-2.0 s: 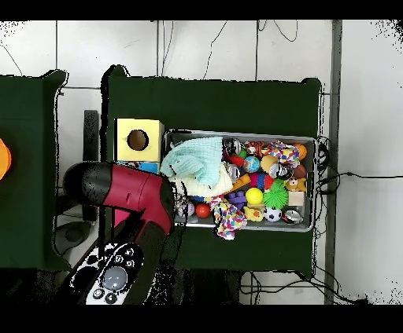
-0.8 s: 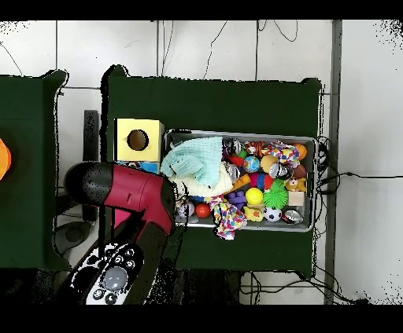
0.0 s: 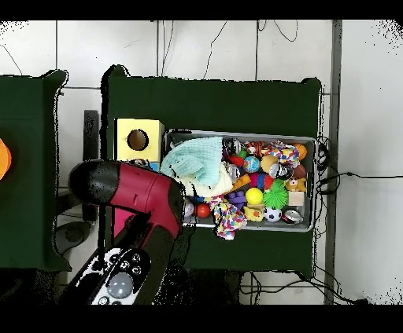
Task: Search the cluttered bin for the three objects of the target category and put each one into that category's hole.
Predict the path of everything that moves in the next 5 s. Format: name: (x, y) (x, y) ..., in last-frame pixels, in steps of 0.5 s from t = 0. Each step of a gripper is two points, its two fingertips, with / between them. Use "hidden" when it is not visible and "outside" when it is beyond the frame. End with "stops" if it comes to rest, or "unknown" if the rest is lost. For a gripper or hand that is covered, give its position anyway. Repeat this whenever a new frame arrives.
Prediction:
gripper: (153, 171)/(158, 184) (185, 162)/(189, 175) (218, 166)/(221, 180) (213, 174)/(216, 187) (204, 173)/(207, 185) (210, 172)/(213, 184) (215, 177)/(218, 189) (211, 178)/(215, 190) (211, 177)/(214, 187) (212, 179)/(212, 179) (213, 179)/(213, 179)

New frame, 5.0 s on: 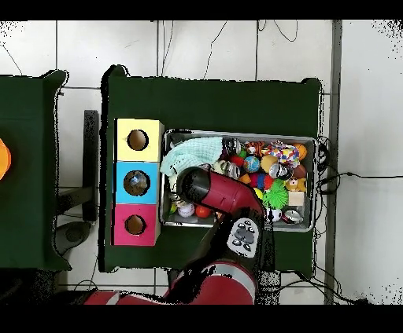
mint green cloth: (193, 160) (194, 161) (196, 165) (212, 174) (257, 184) (291, 191) (302, 198) (295, 187) (287, 178) stops
cream cloth: (200, 180) (201, 178) (205, 179) (216, 188) (252, 202) (283, 211) (297, 217) (291, 208) (285, 202) stops
gripper: (213, 179)/(213, 179) (211, 178)/(211, 178) (212, 176)/(212, 176) (234, 187)/(234, 187) (281, 204)/(281, 204) (320, 214)/(320, 214) (326, 215)/(326, 215) (319, 206)/(319, 206) (312, 197)/(319, 210) (312, 196)/(319, 210) (306, 193)/(313, 206)

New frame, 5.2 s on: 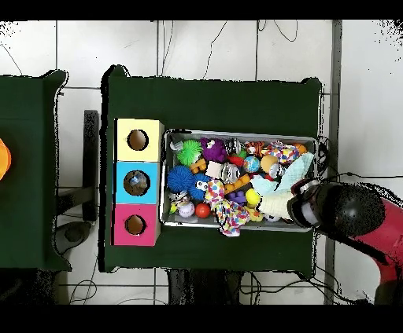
gripper: (301, 189)/(309, 202) (291, 180)/(299, 193) (276, 176)/(285, 188) (261, 172)/(270, 184) (246, 173)/(255, 183) (229, 173)/(239, 183) (214, 175)/(224, 185) (206, 171)/(215, 180) (204, 167)/(213, 177) (192, 175)/(200, 184) (188, 177)/(195, 187)

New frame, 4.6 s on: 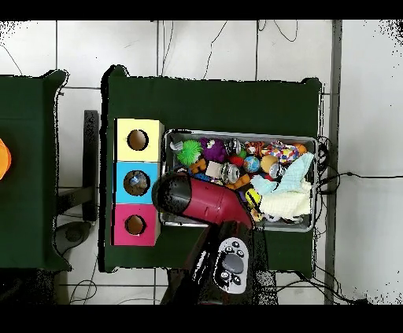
polka-dot cloth: (227, 209) (227, 209) (228, 209) (237, 208) (240, 208) stops
blue spiky toy with eyes: (200, 187) (200, 187) (202, 187) hidden hidden hidden hidden hidden (213, 185) stops
wooden cube: (214, 170) (214, 170) (214, 170) (223, 167) (224, 166) (225, 166) (225, 166) stops
crushed silver can: (230, 173) (230, 173) (230, 173) (239, 173) (240, 173) (241, 173) (241, 173) (239, 173) stops
gripper: (188, 176)/(197, 186) (189, 176)/(196, 186) (201, 178)/(207, 188) (219, 178)/(224, 188) (222, 177)/(228, 186) (222, 177)/(229, 186) (222, 177)/(229, 186) (222, 178)/(229, 187) (218, 177)/(225, 187) (206, 177)/(215, 186) (197, 180)/(205, 189)

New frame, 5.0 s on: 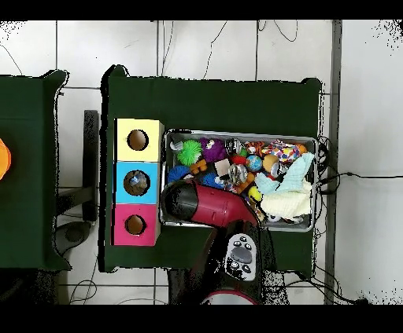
gripper: (196, 181)/(205, 190) (183, 183)/(191, 191) (180, 182)/(188, 191) (184, 181)/(191, 190) (186, 182)/(193, 191) (187, 179)/(194, 189) (195, 182)/(195, 182) (201, 181)/(201, 181) (203, 190)/(203, 190) (203, 198)/(203, 198) (210, 189)/(210, 189)

